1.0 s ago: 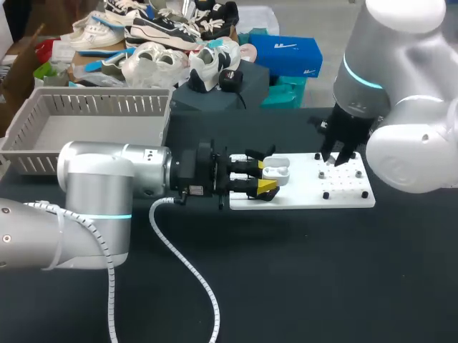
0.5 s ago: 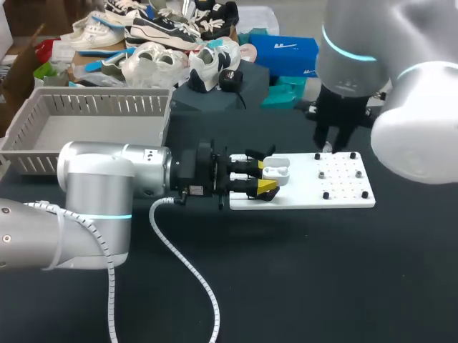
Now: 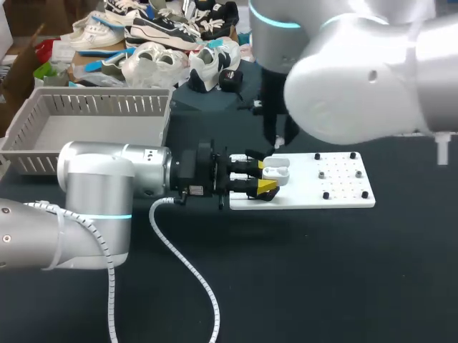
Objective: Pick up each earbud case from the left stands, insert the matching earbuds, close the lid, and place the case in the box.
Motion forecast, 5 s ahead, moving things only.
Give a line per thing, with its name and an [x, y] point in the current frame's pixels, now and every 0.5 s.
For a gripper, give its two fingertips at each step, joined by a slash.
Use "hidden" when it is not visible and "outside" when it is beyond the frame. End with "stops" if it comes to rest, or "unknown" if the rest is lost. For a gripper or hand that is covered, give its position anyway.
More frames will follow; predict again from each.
white earbud: [279, 142] [273, 154] [270, 159] [269, 159] [271, 162] [271, 163] [270, 165] [270, 167] stops
robot's right gripper: [277, 142]/[286, 141] [266, 156]/[274, 155] [271, 161]/[279, 160] [268, 159]/[276, 157] [268, 161]/[276, 159] [268, 163]/[276, 162] [267, 165]/[274, 163] [265, 168]/[275, 166] [255, 162]/[286, 155] [274, 145]/[321, 143] [279, 151]/[324, 150]

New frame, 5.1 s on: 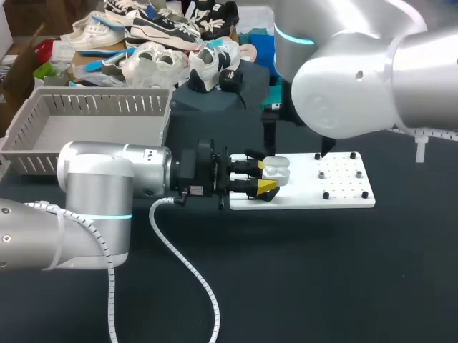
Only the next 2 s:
white earbud case: [276, 171] [270, 168] [265, 164] [211, 140] [178, 126]
robot's left gripper: [275, 172]/[275, 182] [275, 172]/[275, 182] [263, 161]/[264, 171] [212, 140]/[214, 148] [148, 117]/[153, 123]
robot's right gripper: [278, 154]/[323, 153] [276, 160]/[323, 160] [284, 170]/[333, 169] [293, 176]/[343, 177] [293, 176]/[343, 177]

